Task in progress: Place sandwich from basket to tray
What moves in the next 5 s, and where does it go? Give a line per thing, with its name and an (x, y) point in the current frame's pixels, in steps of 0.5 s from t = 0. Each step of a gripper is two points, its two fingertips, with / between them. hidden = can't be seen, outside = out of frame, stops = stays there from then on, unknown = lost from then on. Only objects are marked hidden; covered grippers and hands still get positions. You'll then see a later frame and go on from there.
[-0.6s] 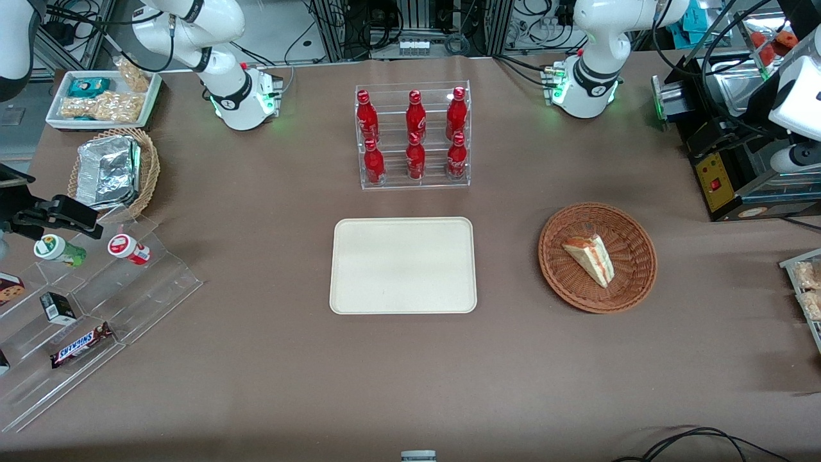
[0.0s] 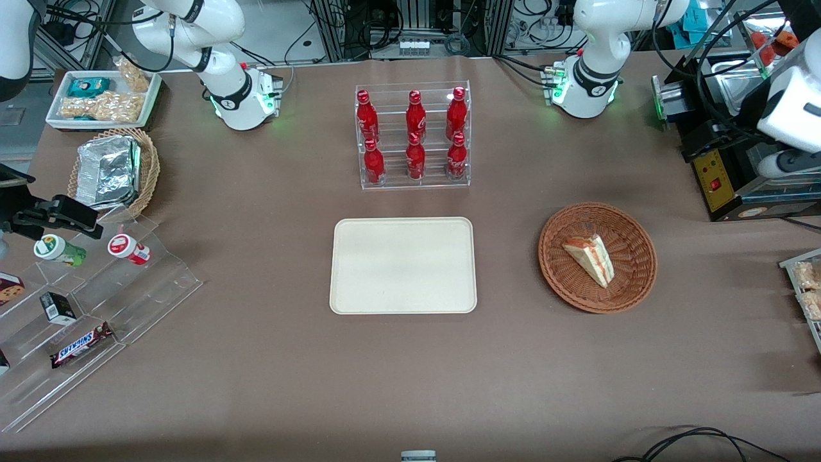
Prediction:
triangular sandwich: (591, 258) (591, 258) (591, 258) (591, 258) (591, 258) (594, 257) (585, 251) (519, 248) (437, 261) (416, 267) (414, 268)
gripper: (687, 158)/(740, 146) (660, 212)/(703, 197) (618, 253)/(646, 230) (586, 267)/(607, 241) (576, 267)/(596, 242) (584, 262)/(594, 249) (597, 248)/(603, 243) (510, 232)/(516, 230) (432, 240)/(437, 239) (411, 252)/(422, 250) (403, 261)/(430, 255)

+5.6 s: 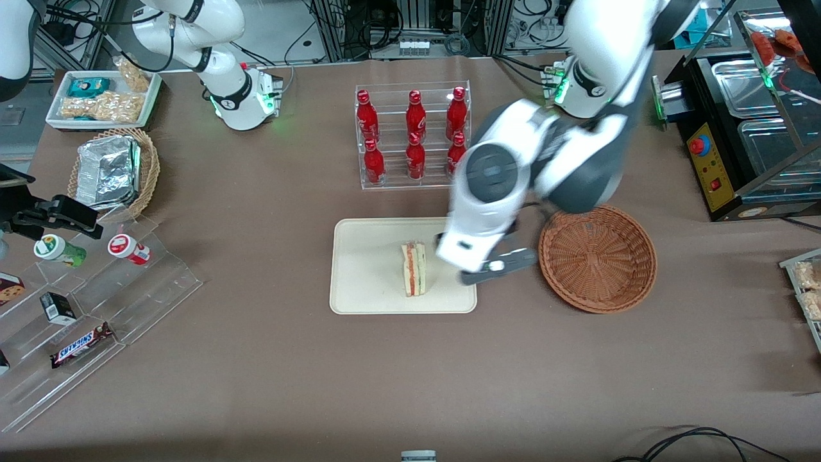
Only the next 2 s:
gripper: (453, 251)/(494, 237) (607, 202)/(655, 192) (653, 185)/(700, 172) (700, 172)/(748, 158) (698, 156)/(748, 141)

